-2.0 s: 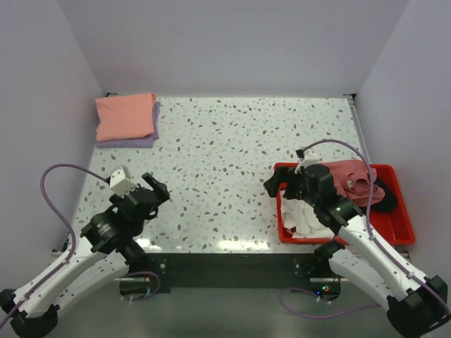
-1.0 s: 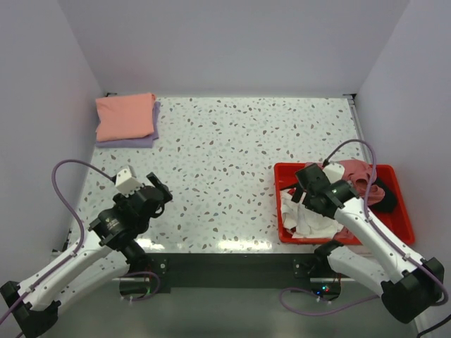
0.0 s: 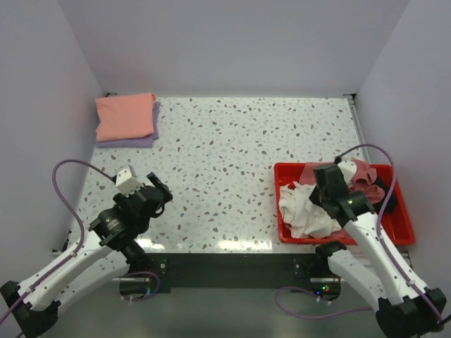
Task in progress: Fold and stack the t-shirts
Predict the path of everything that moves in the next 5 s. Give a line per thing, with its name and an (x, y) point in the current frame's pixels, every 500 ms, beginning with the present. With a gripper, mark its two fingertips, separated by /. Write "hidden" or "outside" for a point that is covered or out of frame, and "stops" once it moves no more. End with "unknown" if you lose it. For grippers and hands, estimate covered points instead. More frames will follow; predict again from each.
white t-shirt with red print: (309, 210) (299, 176) (247, 152) (178, 140) (205, 180) (206, 182) (205, 182) (201, 180) (196, 177) (174, 161) (146, 186)
robot's left gripper: (144, 200)/(166, 186) (147, 196)/(169, 184) (147, 196)/(168, 183) (132, 198)/(151, 182) (143, 198)/(165, 184) (146, 199)/(166, 185) (159, 191)/(159, 191) (155, 182)/(155, 182) (147, 168)/(147, 168) (64, 125)/(64, 125) outside
robot's right gripper: (316, 194)/(318, 195) (313, 153)/(315, 153) (227, 102)/(229, 102) (193, 91)/(195, 90) (240, 160)/(262, 159) (243, 156)/(265, 151) (243, 167)/(265, 160) (233, 197)/(248, 185) (249, 177)/(250, 177) (283, 118)/(283, 117) (314, 101)/(314, 101)

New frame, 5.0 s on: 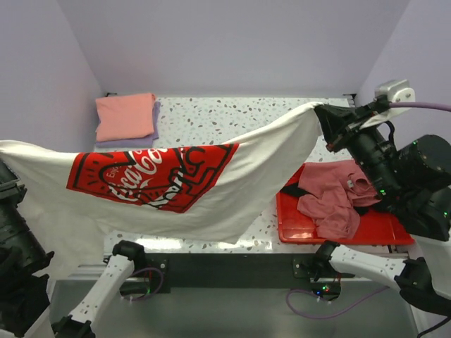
white t-shirt with red print: (144, 187) (197, 176) (193, 175) stops
robot's left gripper: outside (107, 141)/(112, 135) (105, 152)/(122, 134) (109, 202)/(123, 180) (114, 228)/(122, 204) (119, 233)/(128, 211) (122, 219)/(122, 219) (125, 207)/(125, 207) (127, 191)/(127, 191) (128, 181)/(128, 181) (124, 182)/(124, 182)
robot's right gripper: (314, 101)/(314, 101) (261, 104)/(263, 104) (244, 114)/(266, 110) (249, 150)/(271, 148) (248, 153)/(270, 150) (248, 153)/(269, 151) (250, 152)/(272, 151) (241, 166)/(263, 161) (234, 210)/(253, 196) (238, 233)/(256, 217) (246, 224)/(256, 215)

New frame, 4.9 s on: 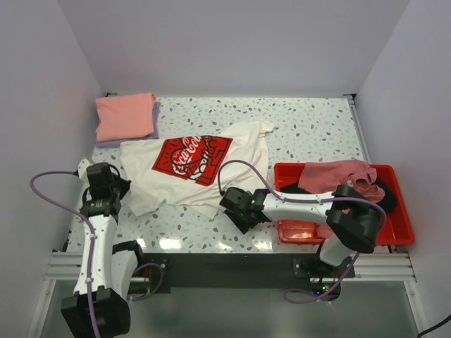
white t-shirt with red print: (193, 173) (193, 171) (185, 163) (140, 146) (141, 173) (166, 177) (188, 187) (189, 185) (189, 186) (188, 192) (187, 196)
robot's left gripper: (125, 182)/(125, 182) (123, 179)/(123, 179) (100, 135)/(100, 135) (10, 61)/(10, 61) outside (37, 54)/(37, 54) (139, 111)/(139, 111) (141, 109)/(141, 109) (131, 119)/(131, 119) (125, 148)/(125, 147) (126, 170)/(126, 170)
robot's right gripper: (245, 226)/(256, 215) (255, 212)/(255, 212) (256, 157)/(256, 157) (282, 103)/(282, 103) (305, 108)/(305, 108) (278, 108)/(278, 108) (263, 133)/(264, 133) (261, 124)/(262, 124) (264, 129)/(265, 129) (266, 139)/(266, 139) (268, 149)/(268, 148)

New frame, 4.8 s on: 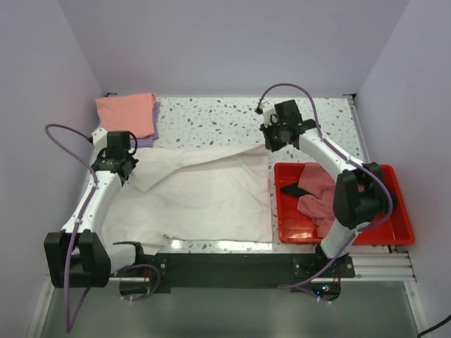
robot's left gripper: (125, 165)/(125, 165) (127, 177)/(127, 177) (127, 178)/(128, 178) (121, 188)/(139, 170) (141, 205)/(157, 192) (145, 206)/(156, 197) (148, 202)/(154, 198) (148, 199)/(151, 197) (149, 195)/(149, 195) (150, 192)/(150, 192) (156, 199)/(156, 199)
robot's right gripper: (268, 146)/(268, 146) (267, 160)/(268, 159) (250, 168)/(262, 156) (225, 178)/(240, 162) (233, 182)/(252, 170) (239, 182)/(259, 171) stops

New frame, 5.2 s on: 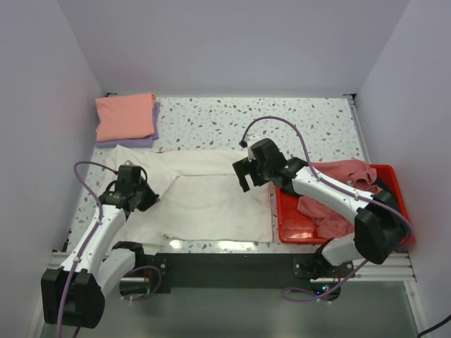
white t-shirt with red print: (187, 196) (187, 196) (187, 196) (187, 196) (186, 193) (183, 184) stops
robot's left gripper: (158, 200)/(158, 200) (155, 208)/(168, 197) (146, 186)/(166, 172) (138, 181)/(154, 165) (136, 170)/(152, 155) (135, 161)/(151, 147) (127, 155)/(144, 139) (142, 200)/(162, 184) (143, 222)/(159, 202) (140, 229)/(150, 214) (141, 230)/(147, 221)
robot's right gripper: (241, 184)/(261, 172) (241, 184)/(261, 173) (237, 177)/(258, 168) (240, 170)/(261, 166) (236, 164)/(257, 161) (235, 156)/(256, 154) (238, 151)/(259, 148) (245, 164)/(267, 161) stops

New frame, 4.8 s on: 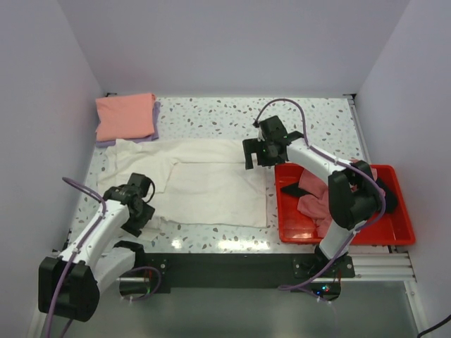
robot's left gripper: (140, 233)/(148, 219) (144, 223)/(147, 218) (146, 220)/(146, 220) (143, 213)/(143, 213) (142, 212)/(142, 212) (144, 210)/(144, 210) (150, 191)/(151, 190) (137, 198)/(158, 183) (139, 227)/(155, 208) (134, 221)/(149, 199) (137, 224)/(148, 207)
robot's right gripper: (247, 167)/(269, 164) (247, 167)/(269, 164) (248, 168)/(269, 164) (232, 203)/(251, 189) (247, 235)/(260, 222) (251, 232)/(260, 224) (253, 226)/(258, 222) (253, 223)/(255, 222) (251, 223)/(252, 222) stops

